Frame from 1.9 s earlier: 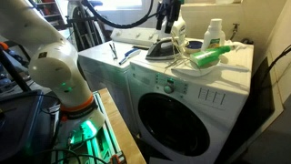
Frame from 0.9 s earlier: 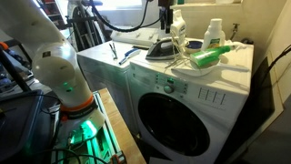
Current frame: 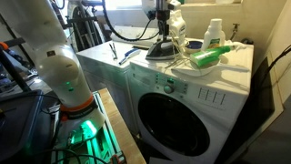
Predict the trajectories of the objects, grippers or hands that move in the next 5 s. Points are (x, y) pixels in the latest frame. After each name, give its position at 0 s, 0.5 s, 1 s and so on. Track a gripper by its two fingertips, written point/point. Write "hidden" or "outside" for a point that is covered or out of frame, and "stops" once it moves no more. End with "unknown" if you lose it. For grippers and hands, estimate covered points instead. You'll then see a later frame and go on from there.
gripper: (165, 41)/(161, 36) (163, 45)/(160, 40) (162, 44)/(160, 42) (161, 44)/(158, 42) (158, 46)/(155, 44) (159, 47)/(155, 45) (159, 47)/(154, 45) (160, 45)/(154, 45) (164, 44)/(158, 45) (165, 43)/(160, 44) (169, 38)/(158, 40)

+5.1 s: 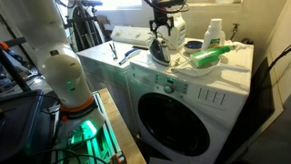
gripper: (169, 36)/(158, 39) (168, 23)/(153, 26) (170, 20)/(156, 25) (176, 22)/(164, 25) (173, 27)/(163, 29) (167, 35)/(163, 35) (164, 39)/(164, 39) (164, 41)/(164, 41) stops

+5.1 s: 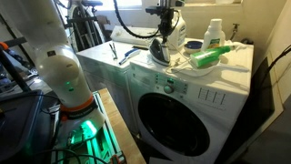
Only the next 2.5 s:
gripper: (165, 43)/(165, 42) (165, 43)/(165, 43) (165, 43)/(165, 42) (170, 41)/(164, 40) (172, 31)/(161, 30) (171, 16)/(158, 17)

